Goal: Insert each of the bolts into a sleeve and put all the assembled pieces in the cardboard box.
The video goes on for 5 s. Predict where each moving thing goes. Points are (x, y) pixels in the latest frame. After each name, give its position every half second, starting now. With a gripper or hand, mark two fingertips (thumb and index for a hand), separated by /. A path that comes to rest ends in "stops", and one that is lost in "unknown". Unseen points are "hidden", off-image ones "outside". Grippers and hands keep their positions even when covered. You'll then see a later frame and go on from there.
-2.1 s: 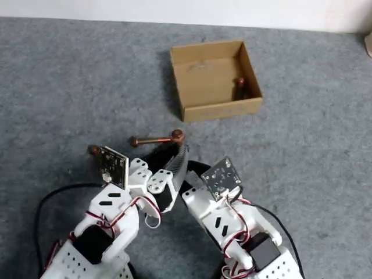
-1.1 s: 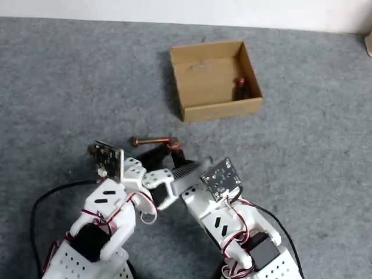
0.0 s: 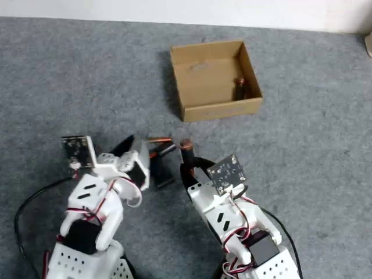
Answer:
copper bolt: (189, 158) (212, 138) (224, 72) hidden hidden (231, 90) stops
black sleeve: (188, 156) (211, 134) (224, 65) hidden hidden (231, 84) stops
left gripper: (133, 135)/(143, 138) (118, 130)/(125, 128) (115, 129)/(121, 127) (115, 129)/(121, 127) (115, 129)/(121, 127) (115, 129)/(121, 127) (116, 131)/(121, 128) (117, 130)/(121, 128) (115, 139)/(119, 139) (95, 161)/(100, 163) (89, 159)/(94, 162)
right gripper: (182, 164)/(194, 158) (204, 144)/(217, 138) (217, 78)/(229, 74) (222, 74)/(233, 71) (224, 85)/(237, 82) (225, 80)/(243, 79) (227, 64)/(252, 62) (233, 33)/(269, 28) (245, 129)/(281, 121) (231, 174)/(259, 161) (195, 171)/(217, 159)

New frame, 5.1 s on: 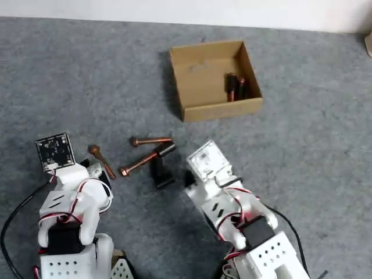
right gripper: (188, 170)/(208, 158) (159, 172)/(179, 160) (151, 168)/(177, 163) (150, 175)/(178, 170) (152, 178)/(179, 172) (156, 183)/(180, 174) (167, 192)/(181, 173) (173, 198)/(181, 176) (169, 195)/(174, 172) (167, 199)/(168, 174) (163, 196)/(164, 173)

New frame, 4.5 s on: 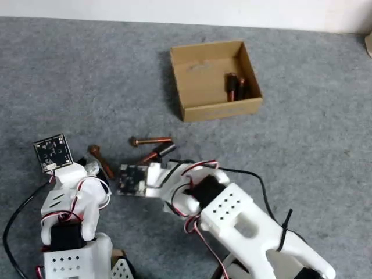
left gripper: (84, 157)/(89, 158) (83, 157)/(88, 158) (82, 157)/(87, 158) (68, 160)/(74, 161) (43, 165)/(50, 163) (37, 167)/(43, 164) stops
right gripper: (167, 199)/(168, 174) (163, 196)/(164, 173) (160, 194)/(161, 172) (159, 194)/(160, 173) (159, 194)/(160, 173) (161, 193)/(161, 172) (163, 193)/(164, 172) (163, 191)/(166, 173) (160, 188)/(168, 173) (160, 186)/(171, 174) (162, 185)/(173, 175)

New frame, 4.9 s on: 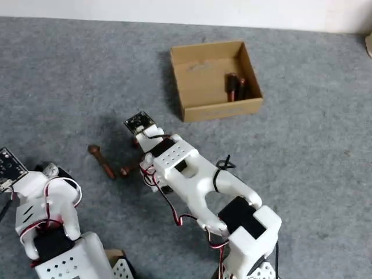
left gripper: (38, 165)/(45, 163) (40, 164)/(47, 162) (42, 163)/(48, 162) (43, 162)/(49, 161) (43, 162)/(49, 161) (43, 162)/(49, 161) (51, 159)/(58, 159) (86, 145)/(94, 147) (126, 133)/(139, 132) (131, 138)/(143, 134) (132, 141)/(146, 133)
right gripper: (162, 185)/(173, 175) (165, 185)/(174, 175) (167, 184)/(176, 175) (171, 183)/(179, 175) (175, 180)/(183, 172) (180, 177)/(188, 170) (180, 167)/(190, 160) (201, 162)/(212, 156) (205, 164)/(218, 157) stops

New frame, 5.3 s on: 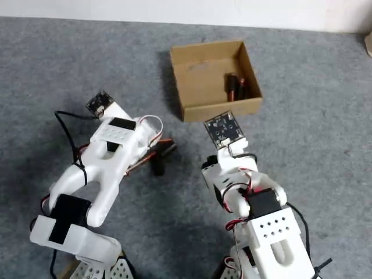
copper bolt: (151, 141) (151, 141) (149, 149) (148, 151) (148, 132) (150, 100) (151, 103) (154, 124) (172, 129) (184, 141) (189, 155)
copper bolt: (139, 163) (139, 163) (133, 167) (131, 168) (130, 169) (129, 169) hidden hidden hidden hidden hidden
black sleeve: (167, 150) (167, 150) (170, 171) (170, 186) (169, 191) (169, 191) (169, 191) (169, 191) (169, 191) (169, 191) hidden
black sleeve: (156, 166) (156, 166) (150, 170) (149, 171) (149, 171) (149, 171) (149, 171) (149, 171) hidden hidden hidden
black sleeve: (212, 162) (212, 162) (212, 162) (212, 162) (212, 163) (212, 162) (203, 161) (191, 160) (190, 158) (190, 159) (190, 161)
left gripper: (133, 145)/(146, 135) (134, 148)/(145, 137) (135, 145)/(143, 139) (136, 144)/(143, 139) (139, 122)/(147, 119) (142, 91)/(152, 89) (142, 93)/(154, 94) (143, 112)/(156, 115) (159, 118)/(173, 120) (173, 130)/(186, 133) (177, 138)/(194, 143)
right gripper: (204, 165)/(217, 158) (204, 165)/(217, 158) (204, 165)/(217, 158) (204, 165)/(217, 158) (204, 166)/(217, 159) (204, 164)/(217, 157) (195, 161)/(207, 154) (183, 159)/(194, 151) (181, 155)/(193, 147) (182, 156)/(195, 148) (182, 158)/(196, 150)

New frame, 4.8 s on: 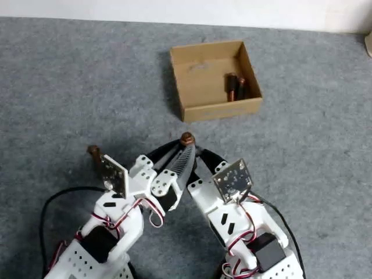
copper bolt: (189, 151) (188, 163) (188, 169) (194, 157) (208, 131) (222, 105) hidden (219, 99) hidden hidden hidden
black sleeve: (191, 159) (188, 164) (187, 166) (188, 166) hidden hidden hidden (212, 94) hidden hidden hidden
left gripper: (181, 141)/(193, 144) (171, 133)/(195, 143) (149, 128)/(169, 135) (124, 127)/(128, 126) (121, 131)/(125, 129) (118, 134)/(123, 133) (117, 135)/(122, 134) (120, 134)/(125, 134) (121, 133)/(126, 133) (112, 131)/(119, 130) (105, 145)/(113, 144)
right gripper: (183, 157)/(197, 149) (181, 161)/(194, 152) (179, 163)/(192, 154) (185, 152)/(198, 144) (199, 125)/(211, 118) (213, 97)/(224, 91) (217, 88)/(228, 83) (218, 86)/(235, 80) (224, 86)/(244, 82) (237, 66)/(262, 62) (223, 100)/(244, 91)
hand on the right: outside outside outside outside outside (273, 278)/(250, 271) (269, 277)/(250, 270) (277, 278)/(261, 272) outside outside outside

